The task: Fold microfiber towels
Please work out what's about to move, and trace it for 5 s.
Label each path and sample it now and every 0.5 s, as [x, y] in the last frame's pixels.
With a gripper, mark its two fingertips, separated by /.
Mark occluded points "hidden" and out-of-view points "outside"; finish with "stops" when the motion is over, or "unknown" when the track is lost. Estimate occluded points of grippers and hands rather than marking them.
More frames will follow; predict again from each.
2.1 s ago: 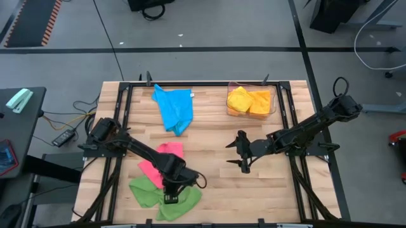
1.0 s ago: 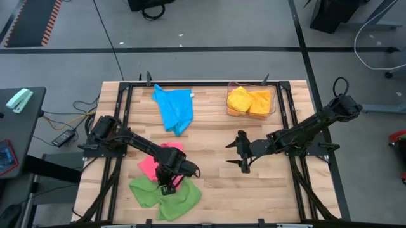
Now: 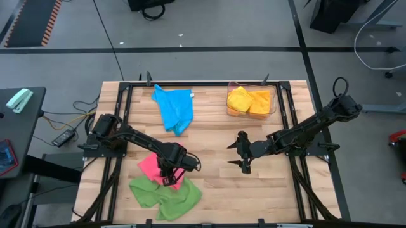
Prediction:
pink microfiber towel: [162, 165] [162, 165] [162, 165] [169, 162] [181, 159] [193, 155] [217, 147] [226, 139] [221, 141] [218, 149] [219, 149]
robot's left gripper: [162, 168]/[163, 173] [165, 170]/[166, 175] [165, 171]/[165, 173] [170, 167]/[170, 167] [205, 147]/[205, 147] [215, 139]/[215, 140] [230, 134]/[230, 135] [234, 117]/[234, 118] [223, 130]/[223, 130] [223, 136]/[222, 137] [225, 132]/[225, 133]
robot's right gripper: [228, 161]/[227, 148] [228, 163]/[228, 150] [229, 165]/[228, 151] [231, 167]/[230, 153] [231, 164]/[231, 151] [234, 161]/[236, 148] [231, 165]/[231, 151] [228, 168]/[225, 154] [231, 156]/[231, 142] [230, 155]/[228, 141] [226, 157]/[225, 151]

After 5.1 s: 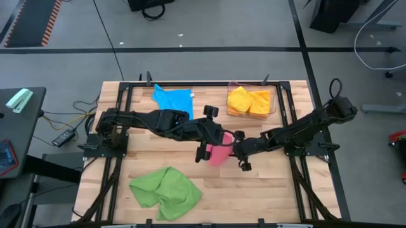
pink microfiber towel: [219, 149] [225, 165] [226, 174] [223, 166] [224, 166] [225, 168] [225, 171] [225, 172] [224, 173] [224, 174] [220, 172]
robot's left gripper: [224, 132]/[224, 133] [211, 161]/[210, 162] [201, 165]/[200, 165] [202, 161]/[202, 161] [202, 163]/[202, 163] [197, 170]/[197, 170] [198, 180]/[197, 180] [198, 181]/[197, 182] [197, 180]/[194, 184] [200, 179]/[197, 182] [201, 172]/[201, 173]
robot's right gripper: [228, 156]/[228, 153] [247, 170]/[247, 170] [250, 153]/[250, 152] [248, 139]/[248, 139] [251, 148]/[251, 148] [249, 164]/[249, 163] [251, 178]/[250, 177] [255, 189]/[253, 183] [253, 183]/[251, 174] [250, 181]/[247, 172] [246, 178]/[243, 168]

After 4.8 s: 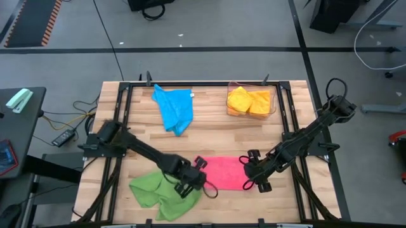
pink microfiber towel: [223, 174] [216, 169] [220, 151] [224, 133] [228, 120] [224, 124] [210, 140] [212, 142] [214, 145] [214, 147] [216, 141]
robot's left gripper: [198, 179]/[198, 180] [210, 159]/[210, 159] [214, 142]/[214, 142] [228, 120]/[228, 122] [233, 101]/[233, 102] [223, 111]/[224, 112] [214, 125]/[214, 126] [215, 123]/[216, 124] [214, 133]/[214, 134] [218, 133]/[218, 134] [218, 124]/[218, 125]
robot's right gripper: [250, 181]/[248, 172] [244, 172]/[243, 162] [232, 169]/[232, 159] [228, 157]/[229, 148] [229, 145]/[233, 136] [227, 148]/[229, 138] [221, 147]/[223, 135] [214, 137]/[219, 124] [214, 147]/[216, 133] [213, 141]/[214, 131] [216, 139]/[217, 131]

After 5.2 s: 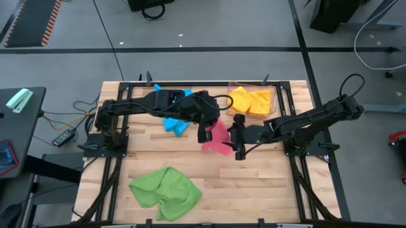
pink microfiber towel: [216, 137] [211, 145] [206, 152] [206, 155] [207, 158] stops
robot's left gripper: [219, 120]/[219, 121] [210, 131]/[210, 131] [212, 149]/[211, 149] [210, 155]/[210, 155] [218, 155]/[216, 159] [217, 164]/[215, 168] [200, 173]/[198, 176] [203, 170]/[202, 171] [209, 167]/[208, 176] [213, 165]/[210, 173] [211, 162]/[210, 165]
robot's right gripper: [222, 142]/[222, 132] [233, 152]/[230, 140] [236, 156]/[227, 146] [227, 158]/[221, 148] [228, 160]/[224, 149] [239, 164]/[236, 154] [235, 163]/[234, 153] stops

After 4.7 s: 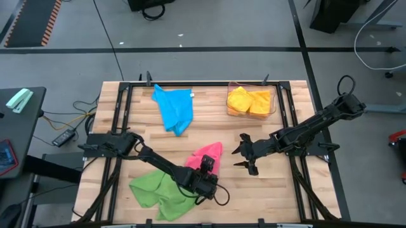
robot's left gripper: [212, 165]/[210, 171] [213, 162]/[213, 162] [212, 152]/[211, 153] [208, 146]/[208, 146] [216, 157]/[216, 157] [204, 158]/[204, 159] [192, 152]/[189, 161] [193, 156]/[192, 161] [187, 157]/[186, 160] [184, 155]/[184, 158] [181, 157]/[181, 159]
robot's right gripper: [234, 165]/[232, 154] [234, 166]/[232, 155] [233, 175]/[230, 163] [230, 170]/[229, 158] [237, 176]/[236, 164] [245, 179]/[243, 168] [241, 179]/[239, 167] [239, 179]/[237, 168] [230, 179]/[228, 168] [218, 186]/[215, 175] [213, 186]/[210, 177]

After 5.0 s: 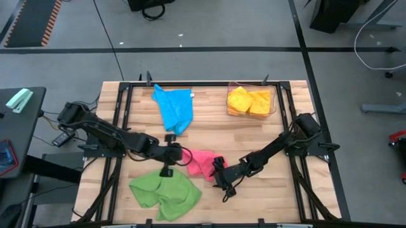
pink microfiber towel: [204, 164] [204, 164] [205, 162] [208, 158] [213, 152] [213, 152] [213, 152] [213, 152] [214, 154] [218, 159] [220, 164]
robot's left gripper: [181, 157]/[181, 159] [183, 157]/[182, 159] [184, 161]/[184, 163] [185, 160]/[184, 161] [187, 160]/[187, 162] [188, 162]/[187, 163] [188, 162]/[188, 163] [188, 162]/[188, 163] [188, 162]/[188, 163] [189, 163]/[189, 164] [195, 162]/[194, 166]
robot's right gripper: [213, 186]/[210, 177] [213, 182]/[212, 178] [219, 171]/[219, 171] [232, 140]/[232, 140] [239, 138]/[240, 136] [232, 144]/[234, 136] [220, 171]/[217, 162] [214, 184]/[211, 176] [212, 178]/[211, 177] [222, 189]/[222, 189] [233, 193]/[232, 193]

